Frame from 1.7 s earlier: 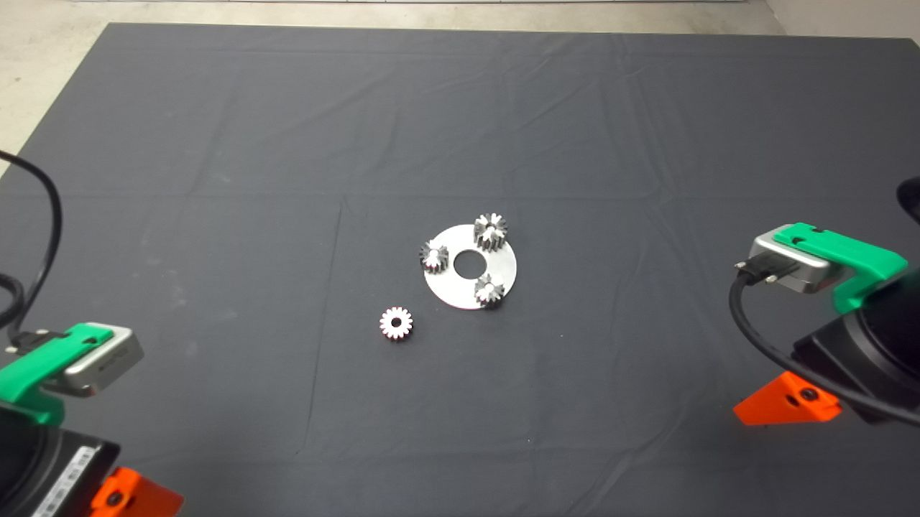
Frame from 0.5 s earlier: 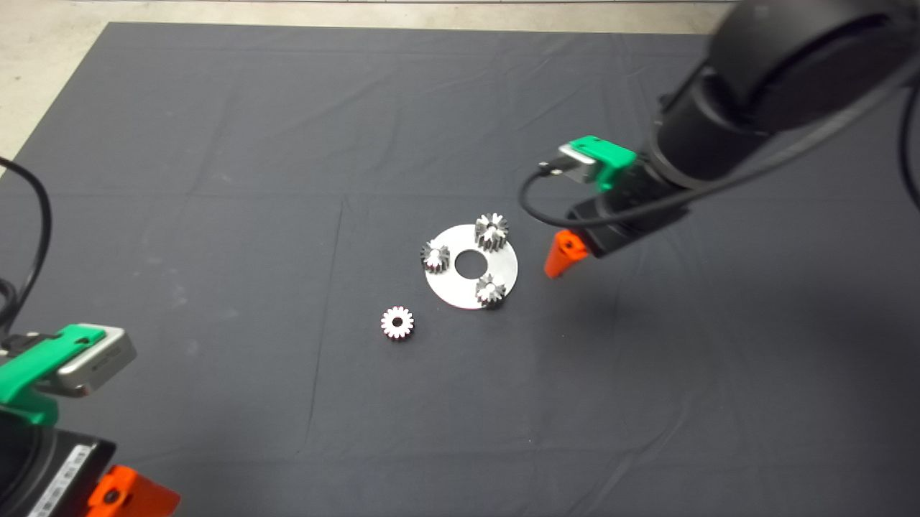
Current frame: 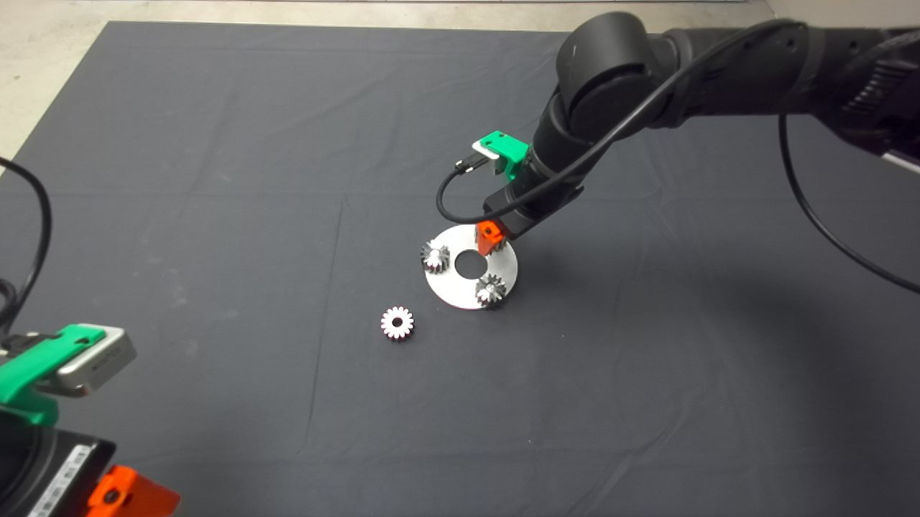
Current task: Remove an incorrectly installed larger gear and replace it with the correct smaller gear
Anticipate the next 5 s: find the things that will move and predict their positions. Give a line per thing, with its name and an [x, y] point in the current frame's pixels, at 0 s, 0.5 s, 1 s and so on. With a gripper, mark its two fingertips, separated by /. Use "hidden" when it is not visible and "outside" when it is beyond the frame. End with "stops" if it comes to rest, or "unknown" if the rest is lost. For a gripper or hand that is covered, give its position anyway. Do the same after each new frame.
robot's left gripper: [63, 484]/[168, 499] [57, 487]/[164, 500] [51, 491]/[159, 501] [51, 491]/[158, 502] [44, 495]/[154, 503] [42, 497]/[152, 503] stops
robot's right gripper: [488, 248]/[539, 215] [488, 234]/[538, 203] [478, 245]/[528, 216] [478, 242]/[527, 214] [477, 247]/[522, 222] [478, 246]/[519, 224] [476, 243]/[512, 224] [469, 240]/[501, 224] [474, 238]/[501, 224] stops

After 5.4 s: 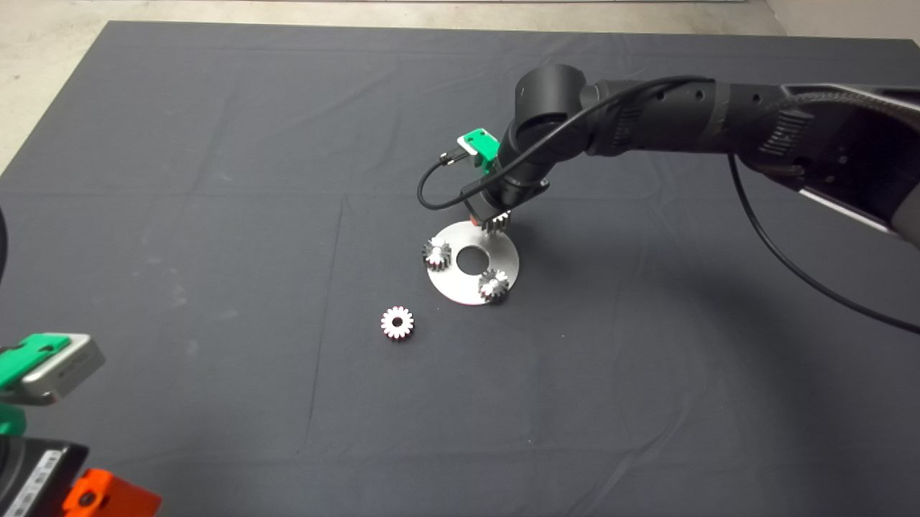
large steel gear: [493, 214] [503, 198] [575, 205] [605, 258] [604, 270] [607, 277] [611, 284] stops
robot's left gripper: [38, 499]/[149, 504] [42, 496]/[152, 503] [114, 404]/[207, 423] [167, 399]/[250, 415] [202, 355]/[279, 364] [248, 323]/[319, 333] [268, 307]/[337, 315] [304, 307]/[370, 316] [308, 299]/[372, 302] [336, 305]/[403, 312] [356, 316]/[424, 327]
robot's right gripper: [478, 220]/[503, 207] [485, 201]/[511, 188] [557, 210]/[583, 197] [587, 264]/[612, 252] [585, 276]/[610, 264] [598, 277]/[625, 265] [602, 270]/[635, 255] [643, 256]/[688, 238] [777, 370]/[838, 335] [770, 374]/[837, 333] [766, 373]/[833, 332]

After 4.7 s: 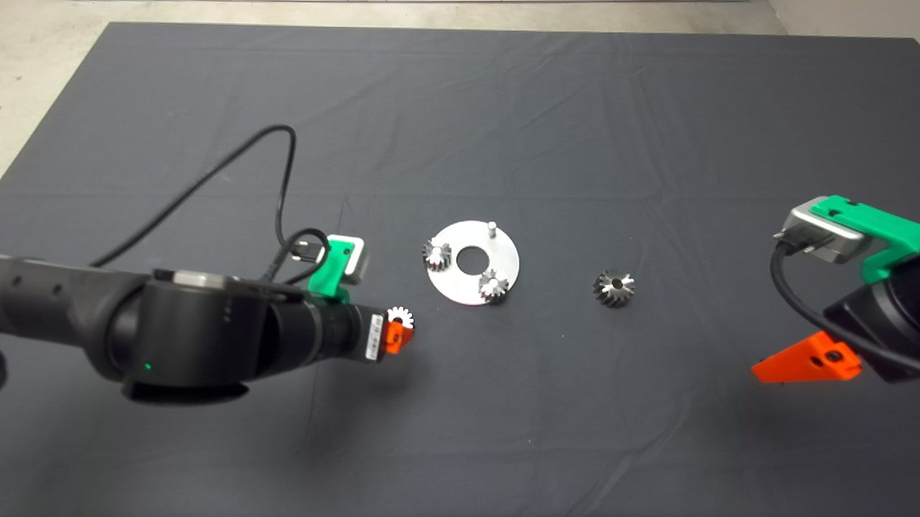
robot's left gripper: [337, 317]/[404, 327] [370, 337]/[436, 347] [367, 322]/[431, 329] [367, 313]/[429, 322] [368, 315]/[425, 324] [364, 314]/[421, 323] [364, 315]/[420, 324] [370, 316]/[423, 324] [376, 317]/[422, 324] [380, 322]/[420, 329] [383, 320]/[416, 326]

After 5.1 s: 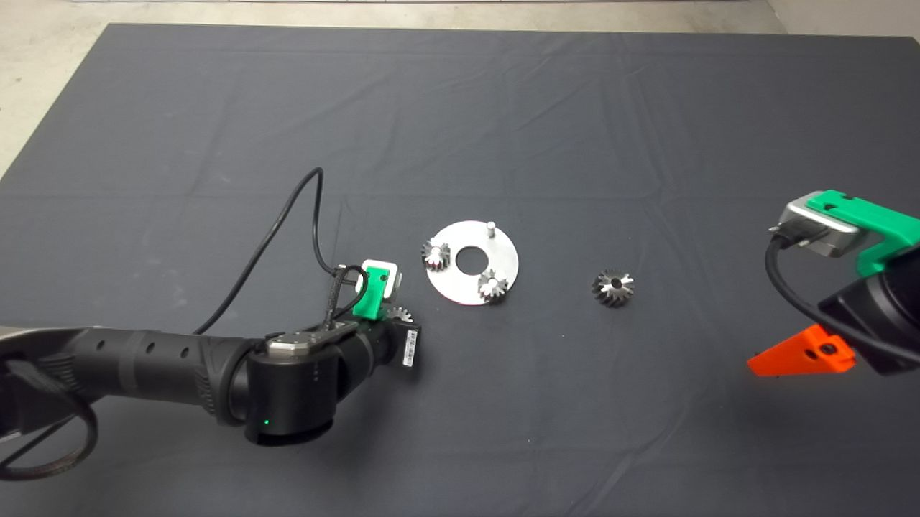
robot's left gripper: [383, 319]/[414, 325] [389, 319]/[414, 324] [394, 320]/[417, 324] [398, 317]/[419, 322] [405, 236]/[428, 242] [459, 225]/[482, 232] [476, 197]/[497, 201] [472, 215]/[492, 217] [471, 214]/[491, 216] [472, 217]/[492, 218] [477, 223]/[497, 224]

